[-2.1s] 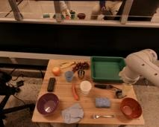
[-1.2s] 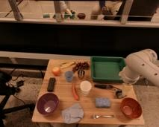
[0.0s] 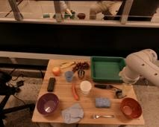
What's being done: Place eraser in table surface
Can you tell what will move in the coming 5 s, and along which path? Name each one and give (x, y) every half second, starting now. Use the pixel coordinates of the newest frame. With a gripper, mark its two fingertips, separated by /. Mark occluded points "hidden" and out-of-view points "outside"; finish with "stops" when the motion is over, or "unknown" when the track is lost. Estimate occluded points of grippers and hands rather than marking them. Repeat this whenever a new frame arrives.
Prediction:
robot's right gripper: (125, 93)/(120, 74) (125, 93)/(120, 74) (125, 93)/(120, 74) (125, 92)/(119, 74) (126, 93)/(119, 75) (127, 94)/(118, 75) (128, 95)/(118, 76) (127, 95)/(117, 76) (126, 95)/(115, 77) (125, 95)/(113, 79) (125, 95)/(113, 79)

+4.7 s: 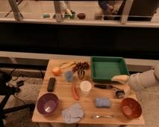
robot's right gripper: (125, 95)/(113, 79) (125, 95)/(113, 79) (125, 95)/(113, 79) (125, 95)/(113, 79) (125, 95)/(113, 79) (121, 94)/(108, 79) (106, 90)/(93, 77) (92, 87)/(79, 75) (82, 88)/(68, 77) (82, 88)/(68, 77) (70, 89)/(54, 81)

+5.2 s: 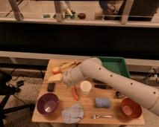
robot's right gripper: (65, 89)/(48, 82) (60, 85)/(43, 80) (56, 85)/(39, 83) (54, 84)/(36, 85) (53, 81)/(36, 82) (53, 82)/(35, 87) (53, 83)/(35, 89) (51, 85)/(33, 91) (50, 84)/(33, 90) (54, 81)/(38, 87) (55, 82)/(39, 88)

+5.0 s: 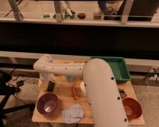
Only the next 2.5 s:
robot's right gripper: (55, 82)/(39, 88) (56, 82)/(41, 89) (57, 83)/(42, 89) (56, 84)/(43, 90) (53, 85)/(47, 88) (51, 86)/(49, 87)

